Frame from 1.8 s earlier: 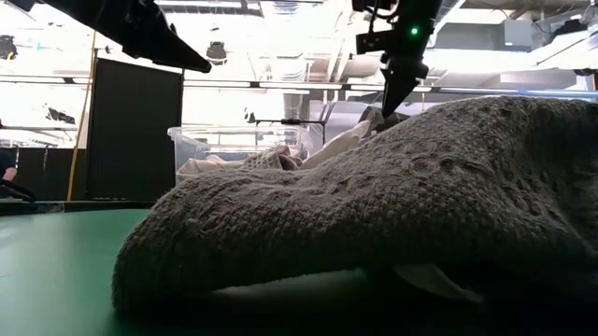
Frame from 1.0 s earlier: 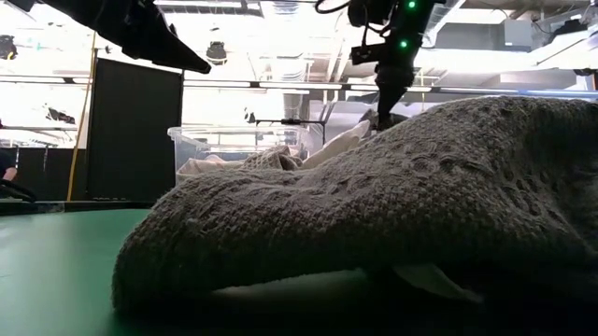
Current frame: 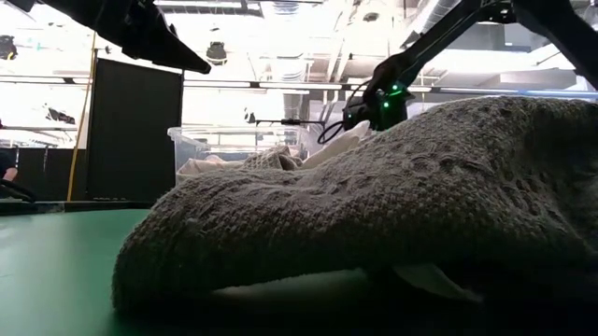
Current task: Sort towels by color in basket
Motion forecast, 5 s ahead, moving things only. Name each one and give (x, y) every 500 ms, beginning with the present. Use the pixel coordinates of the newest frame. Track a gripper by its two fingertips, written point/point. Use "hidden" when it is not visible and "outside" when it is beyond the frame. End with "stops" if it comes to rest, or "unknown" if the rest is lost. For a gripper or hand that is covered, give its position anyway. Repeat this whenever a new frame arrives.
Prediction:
robot's left gripper: (216, 64)/(213, 63) (216, 65)/(213, 64) (217, 62)/(215, 60) (216, 64)/(214, 62) (216, 65)/(213, 63) (215, 66)/(213, 64) (215, 66)/(213, 65) (215, 66)/(213, 64) (221, 34)/(217, 24) (287, 54)/(288, 44) (329, 133)/(329, 136)
robot's right gripper: (402, 208)/(403, 208) (386, 169)/(396, 169) (383, 123)/(398, 127) (373, 204)/(388, 203) (373, 151)/(388, 153) (393, 155)/(409, 155) (397, 205)/(412, 202) (383, 134)/(401, 136) (387, 67)/(398, 75) (362, 79)/(373, 87) (367, 81)/(380, 86)

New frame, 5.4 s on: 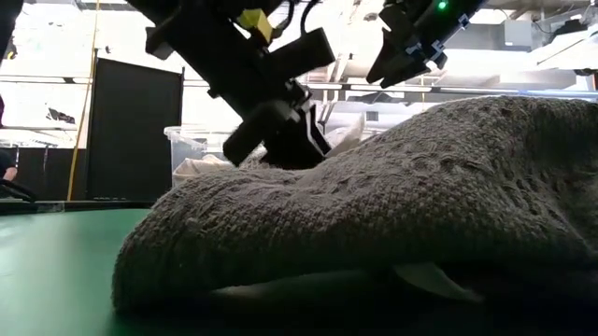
cream towel: (336, 164) (333, 133) (269, 30) (256, 93) (248, 138) (245, 153) (243, 163) (244, 152) (245, 141) (242, 150) (239, 160)
robot's left gripper: (345, 160)/(343, 171) (331, 98)/(331, 99) outside (257, 68)/(257, 68) (258, 151)/(258, 151) (256, 163)/(261, 161) (244, 206)/(256, 203) (262, 122)/(274, 118) (266, 100)/(279, 94) (274, 108)/(289, 98) (256, 178)/(272, 177)
robot's right gripper: (368, 81)/(381, 86) (378, 90)/(392, 93) (376, 86)/(391, 89) (375, 85)/(390, 88) (374, 82)/(389, 86) (374, 81)/(389, 85) stops

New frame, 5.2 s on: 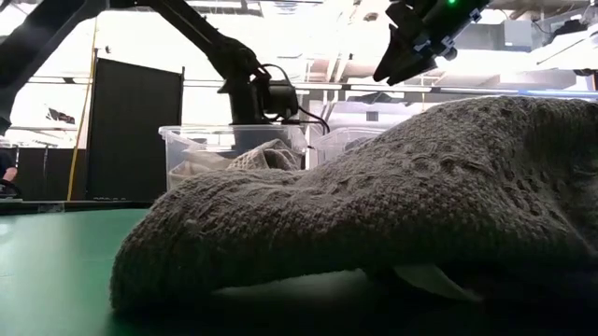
dark gray textured towel: (392, 201) (392, 201) (392, 201) (392, 201) (392, 201) (392, 201) (392, 201) (392, 201) (392, 201) (392, 201) (400, 180)
robot's left gripper: (253, 194)/(268, 195) (248, 160)/(261, 159) (226, 171)/(236, 172) (241, 164)/(254, 162) (254, 151)/(269, 150) (242, 197)/(255, 202) (247, 142)/(261, 143) (243, 86)/(255, 83) (254, 98)/(254, 91) (246, 108)/(233, 102) (238, 130)/(227, 129)
robot's right gripper: (374, 79)/(388, 83) (379, 83)/(393, 87) (378, 83)/(392, 86) (377, 82)/(391, 86) (377, 82)/(391, 86) (377, 82)/(391, 86) (377, 82)/(391, 85) (377, 82)/(391, 86) (378, 63)/(383, 71) (405, 134)/(391, 137) (397, 193)/(389, 187)

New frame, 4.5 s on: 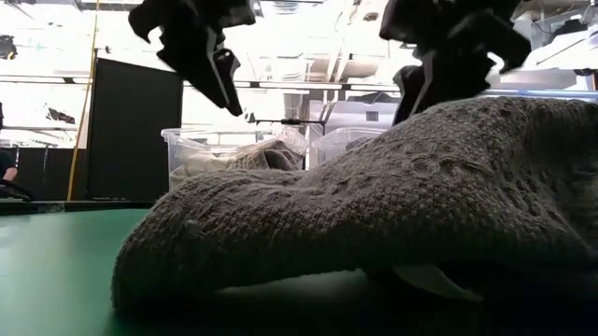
dark gray textured towel: (392, 201) (400, 180) (408, 160) (419, 97) (401, 43) (385, 57) (390, 108) (388, 138) (380, 155) (373, 171) (370, 177)
light gray towel: hidden hidden hidden (392, 84) (364, 59) (344, 69) (342, 113) hidden hidden hidden hidden
robot's left gripper: (246, 108)/(233, 102) (238, 130)/(227, 129) (265, 114)/(257, 112) (270, 63)/(265, 56) (252, 21)/(250, 8) (245, 49)/(245, 38) (257, 37)/(258, 20) (260, 47)/(262, 31) (261, 46)/(262, 31) (247, 46)/(252, 35) (234, 48)/(238, 35)
robot's right gripper: (405, 134)/(391, 137) (397, 193)/(389, 187) (406, 85)/(406, 85) outside outside outside outside outside (381, 7)/(378, 19) (315, 49)/(316, 52) (315, 92)/(318, 92)

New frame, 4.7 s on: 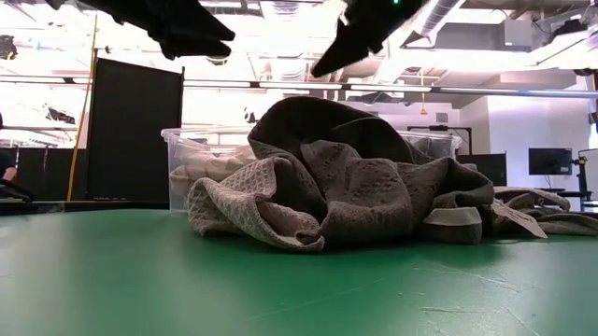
dark gray textured towel: (370, 177) (370, 177) (372, 169) (379, 121) (389, 53) (402, 68) (380, 80) (370, 95) (375, 114) (377, 122) (377, 124)
robot's left gripper: (236, 46)/(240, 33) (234, 48)/(238, 36) (232, 55)/(235, 44) (234, 51)/(237, 38) (233, 52)/(237, 40) (233, 52)/(236, 41) (231, 56)/(235, 45) stops
robot's right gripper: (314, 73)/(317, 73) (309, 107)/(311, 105) (317, 102)/(317, 101) outside outside outside outside (346, 31)/(347, 31) (401, 102)/(401, 102) (404, 138)/(407, 137) (417, 85)/(426, 86)

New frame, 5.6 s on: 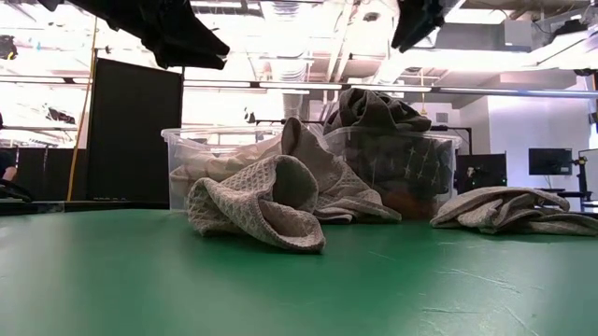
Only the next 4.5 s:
small gray towel: (372, 165) (372, 165) (372, 168) (375, 171) (385, 172) (394, 171) stops
dark gray textured towel: (377, 124) (377, 124) (380, 132) (387, 145) (399, 144) (408, 139) (407, 145) (407, 150) (407, 153) (407, 155)
clear plastic bin: (386, 173) (386, 173) (386, 173) (389, 173) (401, 173) (411, 173) stops
robot's left gripper: (230, 60)/(234, 48) (226, 67)/(230, 56) (226, 67)/(230, 57) (224, 72)/(228, 63) (223, 73)/(227, 63) (223, 73)/(228, 63) (226, 68)/(230, 57) (224, 72)/(228, 62) stops
robot's right gripper: (394, 47)/(401, 52) (348, 34)/(356, 40) (334, 113)/(342, 116) (359, 170)/(371, 171) (368, 186)/(378, 186) (384, 97)/(393, 103) (391, 151)/(402, 153) (392, 178)/(403, 179) (405, 123)/(416, 127) (407, 184)/(418, 184)

